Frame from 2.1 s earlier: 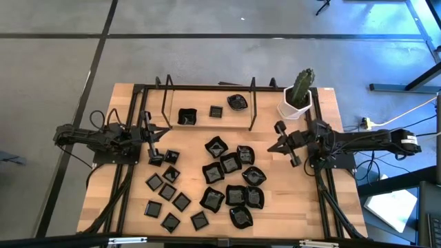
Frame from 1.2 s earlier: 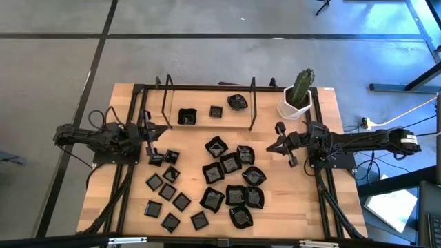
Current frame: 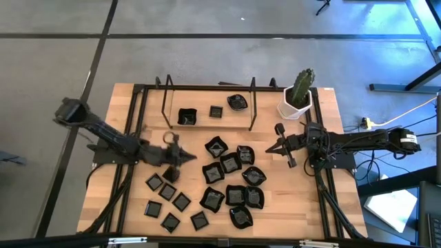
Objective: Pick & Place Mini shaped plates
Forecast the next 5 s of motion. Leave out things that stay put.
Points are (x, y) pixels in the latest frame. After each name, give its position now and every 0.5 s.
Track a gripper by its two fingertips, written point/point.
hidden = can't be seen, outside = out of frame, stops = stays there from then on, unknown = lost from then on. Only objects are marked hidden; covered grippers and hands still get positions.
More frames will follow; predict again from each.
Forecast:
black wavy square dish: (212, 199) (212, 199) (212, 199) (212, 199) (212, 199) (212, 199) (213, 199) (213, 198) (212, 197) (209, 166) (189, 114)
robot's left gripper: (198, 159)/(198, 159) (218, 168)/(218, 168) (226, 183)/(226, 184) (223, 196)/(223, 200) (209, 201)/(207, 210) (206, 201)/(204, 211) (207, 201)/(204, 208) (205, 206)/(205, 206) (202, 207)/(202, 207) (200, 173)/(200, 173) (184, 127)/(184, 127)

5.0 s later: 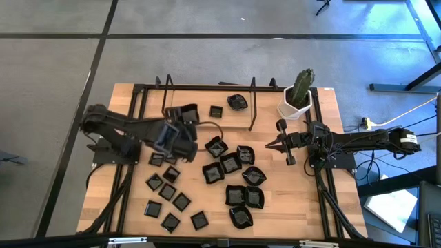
robot's left gripper: (184, 127)/(184, 127) (187, 128)/(187, 128) (185, 124)/(185, 124) (187, 123)/(187, 123) (183, 122)/(183, 122) (183, 122)/(183, 122) (183, 123)/(183, 123) (184, 122)/(184, 124) (173, 116)/(173, 120) (168, 124)/(168, 124) (174, 149)/(174, 149)

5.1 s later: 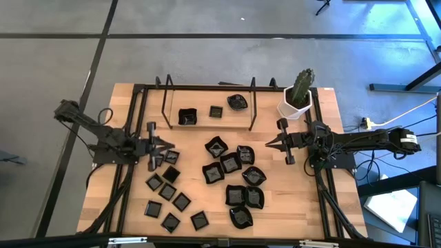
robot's left gripper: (175, 146)/(175, 146) (173, 145)/(173, 145) (179, 148)/(179, 148) (179, 151)/(179, 151) (179, 151)/(179, 151) (180, 143)/(180, 143) (180, 136)/(180, 137) stops
robot's right gripper: (266, 144)/(266, 143) (266, 137)/(266, 136) (266, 135)/(266, 133) (265, 135)/(265, 134) (264, 136)/(264, 135) (246, 143)/(246, 142) (220, 183)/(218, 179) (207, 212)/(201, 203) (196, 212)/(192, 202) (197, 217)/(194, 207) (199, 216)/(196, 207)

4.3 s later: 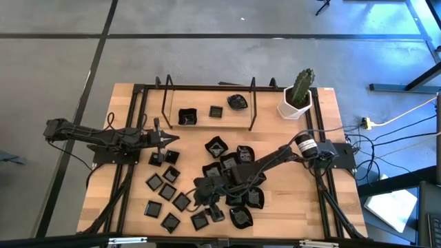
small black square dish: (200, 220) (200, 220) (200, 220) (200, 220) (200, 220) (200, 220) (199, 220) (196, 206) (192, 185) (204, 121) (212, 107)
robot's right gripper: (198, 217)/(194, 207) (198, 216)/(195, 207) (197, 215)/(194, 205) (196, 217)/(193, 205) (196, 220)/(193, 209) (197, 219)/(194, 208) (198, 215)/(196, 211) (193, 215)/(193, 214) (191, 186)/(191, 186) (206, 109)/(206, 109) (215, 98)/(215, 98)

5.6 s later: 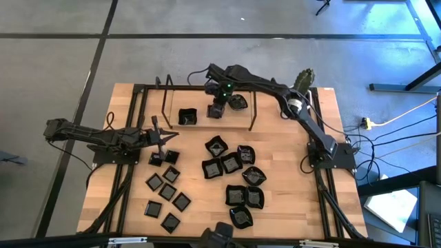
robot's left gripper: (179, 134)/(179, 134) (179, 134)/(179, 134) (179, 134)/(179, 134) (179, 134)/(179, 134) (179, 135)/(179, 135) (179, 149)/(179, 149) (179, 146)/(179, 146) (179, 146)/(179, 146) (178, 137)/(178, 137) (179, 141)/(179, 141) (179, 143)/(179, 143)
robot's right gripper: (215, 106)/(215, 106) (217, 103)/(217, 103) (217, 106)/(217, 104) (214, 103)/(215, 99) (199, 129)/(199, 126) (214, 195)/(214, 195) (218, 161)/(218, 161) (235, 164)/(235, 164) (252, 166)/(252, 165) (252, 162)/(252, 161) (251, 160)/(251, 160)

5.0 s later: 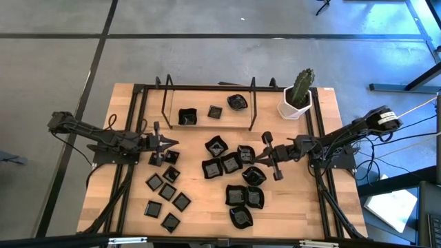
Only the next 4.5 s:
robot's right gripper: (251, 160)/(251, 160) (251, 161)/(251, 160) (250, 161)/(250, 160) (251, 163)/(250, 163) (245, 147)/(245, 147) (254, 178)/(254, 178) (261, 176)/(261, 174) (258, 177)/(261, 170) (258, 174)/(261, 167) (255, 179)/(258, 172)

